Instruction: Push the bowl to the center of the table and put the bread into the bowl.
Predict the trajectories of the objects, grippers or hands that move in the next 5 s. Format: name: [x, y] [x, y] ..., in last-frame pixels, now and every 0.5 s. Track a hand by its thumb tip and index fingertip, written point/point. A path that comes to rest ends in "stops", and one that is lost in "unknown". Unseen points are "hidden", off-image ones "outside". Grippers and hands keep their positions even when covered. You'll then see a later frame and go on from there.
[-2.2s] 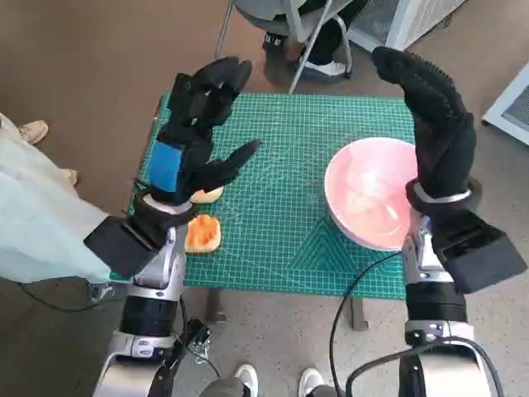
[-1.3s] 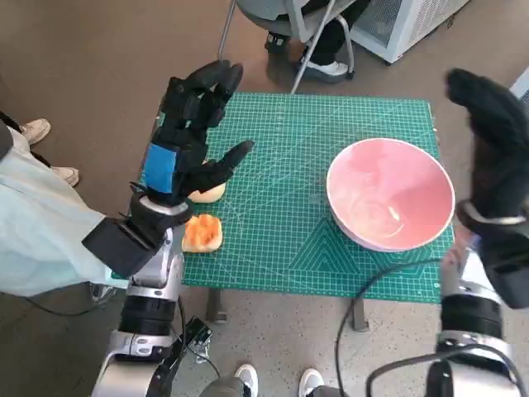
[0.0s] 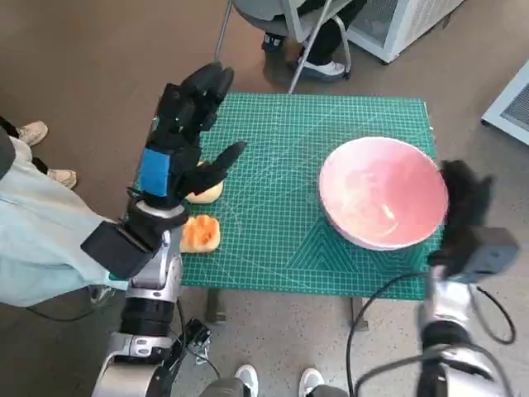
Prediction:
pink bowl: [384, 194] [351, 194] [328, 186] [308, 179] stops
long ridged bread: [188, 233] [188, 233] [188, 233] [188, 233] [188, 233] [188, 233] [188, 233] [188, 233] [188, 233] [193, 222] [208, 201]
hand on the left: [245, 144]/[231, 70] [231, 151]/[217, 76] [219, 157]/[204, 83] [206, 165]/[189, 94] [184, 197]/[178, 127] [166, 237]/[182, 169] [166, 256]/[195, 194] [172, 252]/[205, 201] [181, 251]/[213, 210] [188, 242]/[220, 198] [203, 224]/[235, 173]
hand on the right: [491, 177]/[457, 164] [458, 165]/[425, 153] [442, 141]/[407, 131] [429, 118]/[393, 110] [437, 102]/[401, 92] [455, 90]/[406, 60] [455, 108]/[383, 52] [446, 124]/[375, 62] [442, 134]/[369, 70] stops

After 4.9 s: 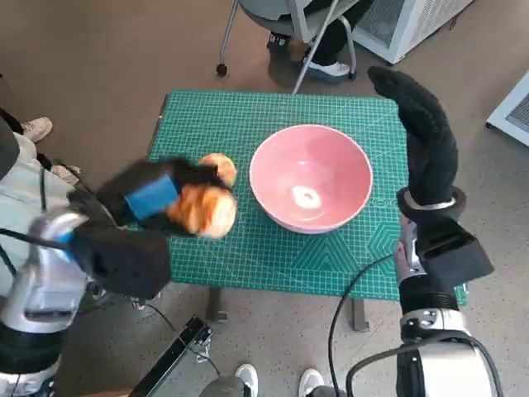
long ridged bread: [199, 209] [266, 151] [303, 151] [313, 169] [314, 184] [304, 195] stops
hand on the left: [194, 232]/[226, 182] [255, 176]/[296, 121] [297, 175]/[332, 128] [283, 178]/[319, 120] [256, 171]/[289, 104] [212, 147]/[233, 78] [203, 162]/[222, 102] [207, 175]/[227, 121] [211, 185]/[234, 138] [210, 191]/[232, 156] [211, 179]/[228, 149]
hand on the right: [441, 136]/[371, 72] [436, 141]/[367, 76] [439, 139]/[370, 75] [448, 141]/[379, 78] [454, 142]/[384, 80] [454, 142]/[384, 80] [454, 141]/[384, 79] [454, 141]/[383, 79] [458, 140]/[385, 78] [462, 139]/[387, 77] [462, 140]/[388, 78]

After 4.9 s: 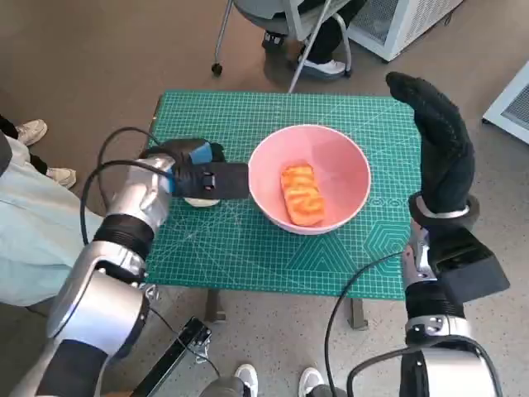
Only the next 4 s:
round bread bun: [203, 185] [224, 120] [271, 103] [314, 124] [324, 153] [332, 176] stops
hand on the left: [208, 190]/[224, 160] [223, 136]/[243, 101] [265, 122]/[292, 87] [302, 131]/[327, 86] [303, 130]/[313, 60] [299, 127]/[293, 36] [274, 116]/[252, 21] [266, 117]/[243, 20] [263, 119]/[240, 20]
hand on the right: [463, 140]/[388, 78] [459, 141]/[386, 79] [458, 142]/[384, 79] [460, 140]/[384, 77] [466, 133]/[388, 69] [471, 125]/[392, 59] [476, 112]/[395, 38] [472, 103]/[387, 29] [469, 98]/[382, 26]

